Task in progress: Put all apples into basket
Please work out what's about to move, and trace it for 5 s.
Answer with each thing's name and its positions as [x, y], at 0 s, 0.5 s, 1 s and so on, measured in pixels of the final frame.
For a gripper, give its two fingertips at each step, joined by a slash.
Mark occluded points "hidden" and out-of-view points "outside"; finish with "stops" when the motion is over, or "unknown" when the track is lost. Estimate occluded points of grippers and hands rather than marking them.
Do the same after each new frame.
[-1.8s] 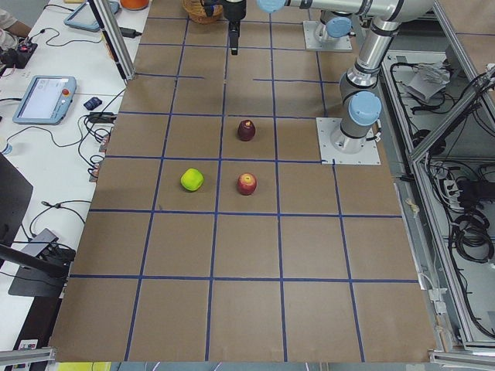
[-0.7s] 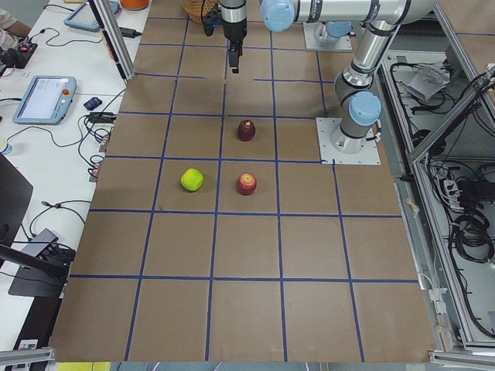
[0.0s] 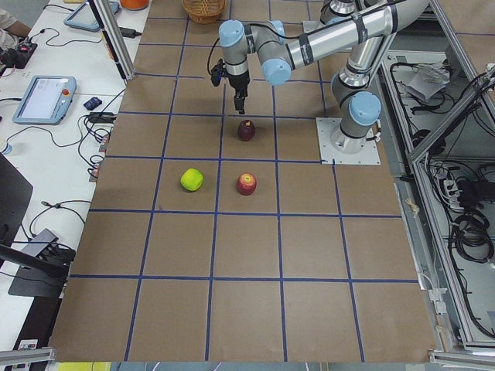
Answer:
dark red apple: [246, 130] [245, 130] [244, 131] [239, 115] [229, 85] [226, 74] stops
robot's left gripper: [243, 115]/[246, 99] [248, 134]/[251, 119] [248, 136]/[249, 125] [240, 128]/[240, 116] [234, 90]/[229, 79] [231, 75]/[225, 65] [231, 75]/[224, 62] [224, 74]/[218, 60] [227, 109]/[228, 95] [241, 155]/[244, 137] [249, 184]/[254, 166]
robot's right gripper: outside outside outside outside outside outside outside outside [239, 10]/[242, 0] [233, 36]/[236, 26] [231, 56]/[234, 46]

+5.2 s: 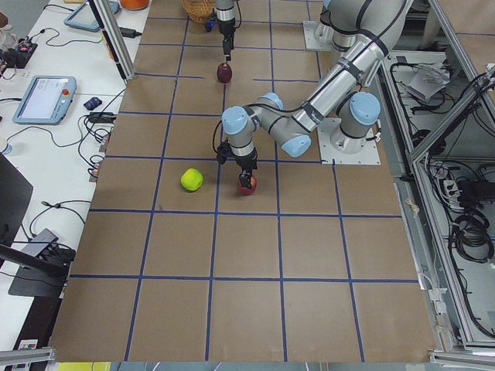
red-yellow apple: [247, 184] [246, 184] [245, 184] [240, 166] [234, 135] [227, 101] [223, 74] stops
robot's left gripper: [250, 188]/[255, 169] [244, 192]/[249, 174] [242, 192]/[246, 177] [236, 177]/[239, 163] [231, 138]/[230, 125] [226, 98]/[220, 87] [227, 79]/[220, 69] [232, 78]/[225, 67] [228, 91]/[223, 78] [224, 126]/[225, 109] [213, 147]/[221, 129]
robot's right gripper: [230, 62]/[232, 52] [227, 70]/[230, 60] [226, 77]/[229, 68] [226, 78]/[228, 71] [210, 50]/[214, 44] [204, 13]/[207, 6] outside outside outside outside outside

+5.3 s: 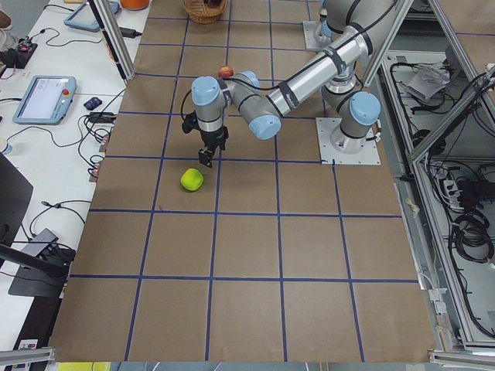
red-yellow apple: [226, 75] [226, 75] [226, 75] [226, 75] [226, 75] [225, 75] [223, 69] [216, 41] [210, 14] [211, 7] [212, 2]
green apple: [192, 179] [192, 179] [192, 179] [191, 180] [189, 182] [190, 182] [195, 175] [210, 145] [225, 116] [226, 91] [226, 69]
robot's left gripper: [210, 165]/[222, 149] [202, 175]/[218, 162] [194, 179]/[210, 166] [188, 184]/[204, 172] [182, 185]/[199, 174] [178, 185]/[195, 174] [182, 181]/[196, 170] [200, 163]/[207, 147] [220, 123]/[221, 108] [227, 87]/[224, 74] [227, 78]/[223, 64]
robot's right gripper: [207, 4]/outside [212, 33]/[214, 24] [219, 58]/[223, 48] [225, 69]/[229, 59] [224, 76]/[229, 67] [226, 80]/[230, 70] [225, 81]/[228, 74] [216, 62]/[220, 55] [209, 18]/[213, 11] outside [209, 2]/outside

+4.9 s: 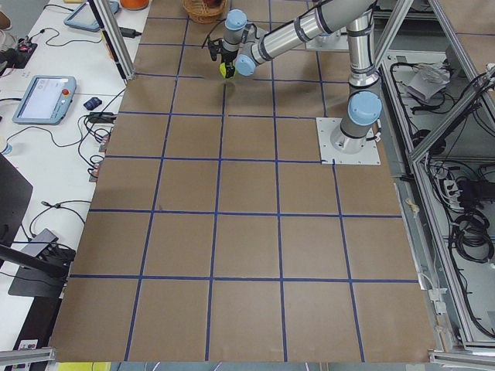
green apple: [227, 70] [224, 67] [222, 65] [222, 65] [222, 65] [222, 65] [222, 65] [222, 65] [222, 65] [222, 65] [220, 60]
robot's left gripper: [227, 78]/[223, 64] [227, 76]/[223, 61] [227, 67]/[223, 51] [239, 60]/[239, 46] [244, 62]/[247, 48] [237, 57]/[240, 41] [233, 55]/[237, 39] stops
robot's right gripper: [209, 1]/outside [210, 5]/outside [209, 5]/outside outside [204, 15]/[207, 5] [212, 42]/[214, 32] [221, 57]/[220, 46] [223, 64]/[222, 53] [221, 68]/[220, 57] [222, 71]/[221, 60] [224, 72]/[223, 62]

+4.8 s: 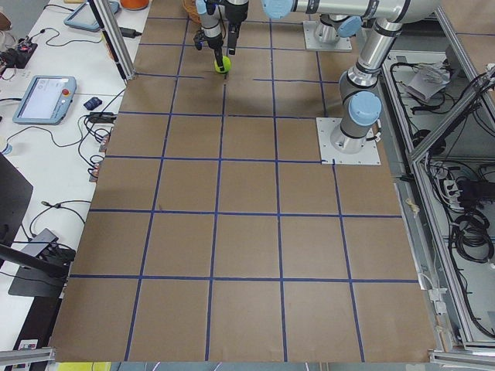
green apple: [222, 65] [217, 52] [213, 44] hidden hidden hidden [207, 7] stops
robot's right gripper: [223, 72]/[222, 61] [220, 69]/[220, 59] [209, 34]/[210, 25] [205, 1]/outside outside [207, 5]/outside [208, 4]/outside outside outside outside outside

